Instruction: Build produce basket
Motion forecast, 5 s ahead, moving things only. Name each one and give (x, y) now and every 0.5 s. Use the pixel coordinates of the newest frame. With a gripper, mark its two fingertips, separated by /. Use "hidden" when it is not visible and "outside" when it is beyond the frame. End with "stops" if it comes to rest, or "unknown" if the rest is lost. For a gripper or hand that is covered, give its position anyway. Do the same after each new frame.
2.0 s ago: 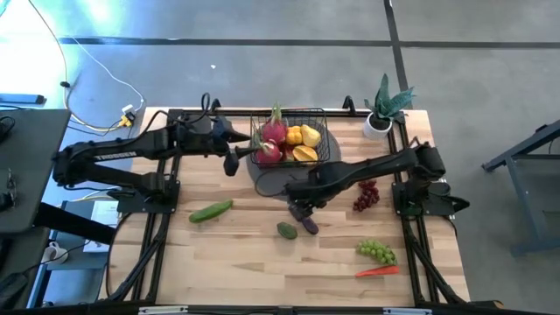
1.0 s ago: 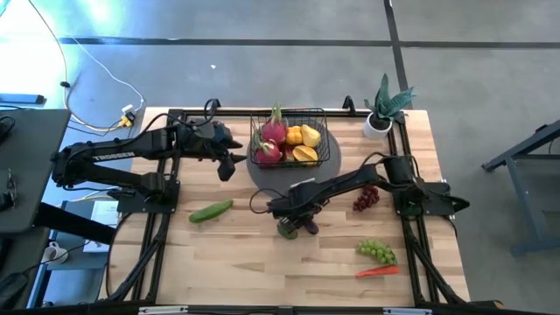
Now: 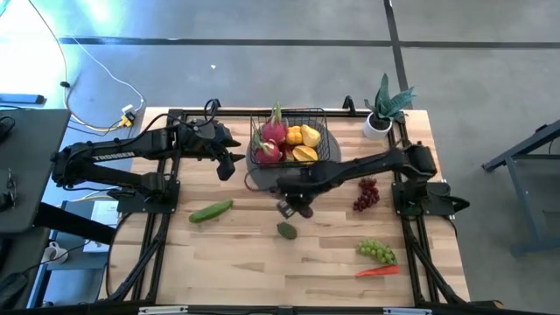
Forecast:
purple eggplant: (300, 205) (296, 184) (291, 164) (288, 147) (289, 149) (291, 151) (291, 151) (291, 151) hidden hidden (291, 151)
robot's left gripper: (241, 145)/(245, 156) (240, 144)/(244, 154) (240, 144)/(244, 154) (239, 140)/(244, 150) (232, 155)/(238, 163) (222, 175)/(227, 183) (214, 195)/(217, 204) (207, 204)/(210, 214) (211, 202)/(214, 213) (213, 203)/(217, 215) (216, 207)/(218, 212)
robot's right gripper: (293, 203)/(297, 200) (278, 167)/(282, 164) (277, 136)/(281, 133) (283, 135)/(287, 132) (283, 142)/(288, 138) (282, 143)/(290, 137) (278, 147)/(286, 142) (274, 152)/(283, 146) (274, 167)/(283, 159) (275, 171)/(285, 164) (279, 172)/(287, 166)

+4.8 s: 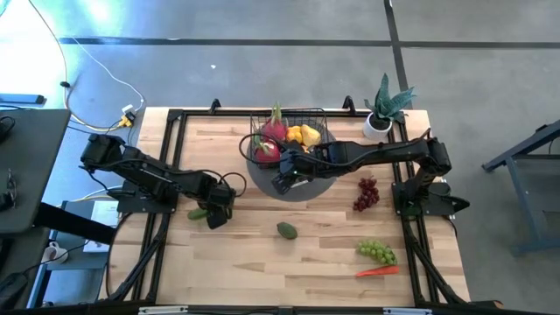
green cucumber: (210, 210) (222, 206) (242, 191) (268, 158) (283, 138) (286, 132) (288, 132) (295, 139) (300, 144) stops
robot's left gripper: (213, 205)/(216, 213) (222, 210)/(223, 215) (246, 190)/(248, 196) (273, 157)/(276, 161) (282, 132)/(286, 135) (287, 128)/(292, 130) (284, 126)/(291, 128) (282, 122)/(291, 125) (282, 113)/(289, 118) (256, 117)/(263, 126) (244, 128)/(249, 138)
robot's right gripper: (279, 172)/(287, 166) (282, 165)/(288, 161) (290, 147)/(296, 143) (298, 135)/(304, 131) (302, 126)/(309, 122) (308, 122)/(314, 118) (311, 123)/(317, 119) (314, 130)/(320, 126) (311, 148)/(317, 143) (306, 172)/(313, 168) (292, 197)/(305, 187)

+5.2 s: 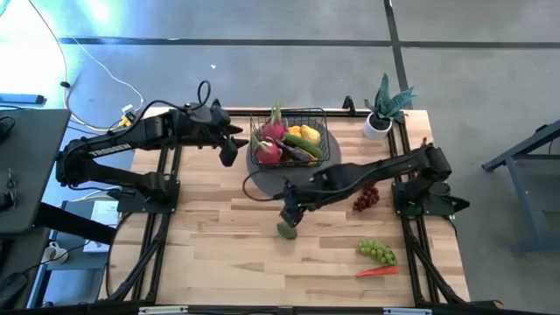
dark green avocado: (287, 230) hidden hidden hidden hidden hidden hidden (297, 140) (303, 135) (309, 130) (312, 125)
robot's left gripper: (243, 131)/(248, 141) (235, 128)/(241, 139) (230, 127)/(236, 138) (228, 129)/(234, 141) (228, 129)/(234, 141) (228, 130)/(234, 141) (228, 130)/(234, 141) (223, 121)/(231, 131) stops
robot's right gripper: (288, 210)/(300, 198) (281, 233)/(293, 220) (281, 237)/(293, 225) (284, 238)/(292, 231) (283, 232)/(289, 226) (277, 205)/(283, 199) (283, 156)/(288, 150) (297, 129)/(302, 121) (307, 129)/(311, 121) (311, 129)/(316, 118) (312, 133)/(321, 121)

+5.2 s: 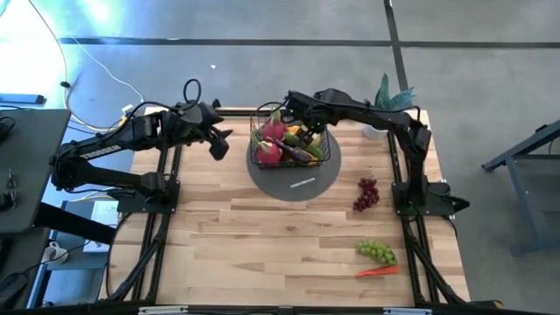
orange carrot: (379, 271) (379, 271) (379, 271) (379, 271) (379, 271) (379, 271) (379, 271) hidden (379, 274) (354, 268) (317, 241)
robot's left gripper: (224, 120)/(232, 130) (226, 122)/(233, 133) (226, 122)/(233, 133) (227, 125)/(234, 136) (225, 132)/(233, 140) (233, 148)/(240, 156) (236, 162)/(243, 171) (236, 167)/(243, 176) (236, 166)/(242, 176) (237, 166)/(241, 177) (237, 160)/(240, 173)
robot's right gripper: (305, 136)/(316, 125) (312, 151)/(325, 141) (330, 173)/(345, 166) (347, 208)/(360, 199) (358, 248)/(366, 234) (372, 276)/(373, 258) (376, 287)/(375, 268) (376, 284)/(376, 266) (371, 275)/(372, 273) (346, 272)/(346, 271) (308, 243)/(308, 242)

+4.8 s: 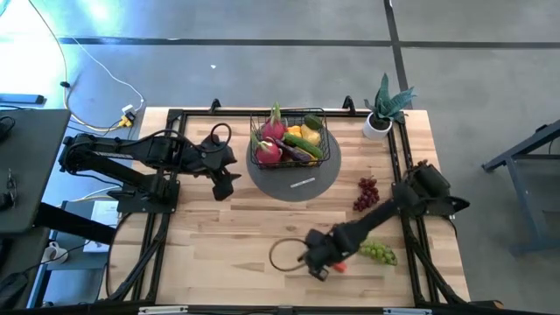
orange carrot: (331, 256) (301, 223) (290, 182) (290, 143) (295, 143) (301, 146) stops
robot's left gripper: (237, 163)/(241, 175) (237, 160)/(240, 173) (237, 159)/(240, 172) (236, 155)/(239, 168) (235, 148)/(239, 162) (235, 149)/(239, 162) (235, 151)/(240, 164) stops
robot's right gripper: (324, 258)/(324, 257) (295, 222)/(295, 222) (283, 180)/(283, 180) (282, 138)/(283, 138) (295, 138)/(295, 138) (295, 143)/(297, 140) (291, 147)/(299, 140) (287, 168)/(294, 161) (309, 182)/(317, 175) (324, 181)/(332, 174) (352, 183)/(361, 178)

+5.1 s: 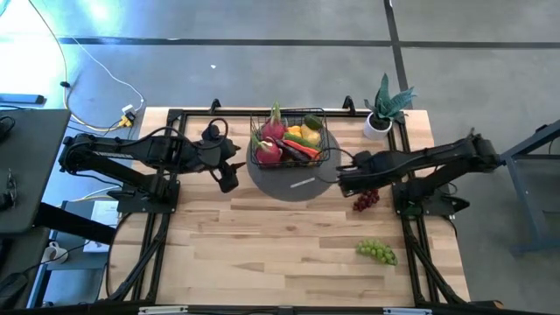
red grape bunch: (367, 194) (367, 196) (368, 197) (364, 191) (354, 173) (344, 156) (330, 145) (315, 138) (299, 131) stops
robot's right gripper: (357, 183)/(367, 180) (363, 192)/(375, 190) (365, 195)/(379, 196) (362, 200)/(372, 203) (357, 198)/(359, 198) (343, 174)/(343, 174) (330, 137)/(330, 137) (310, 121)/(310, 121) (303, 132)/(303, 132) (301, 134)/(303, 133) (300, 135)/(306, 130)

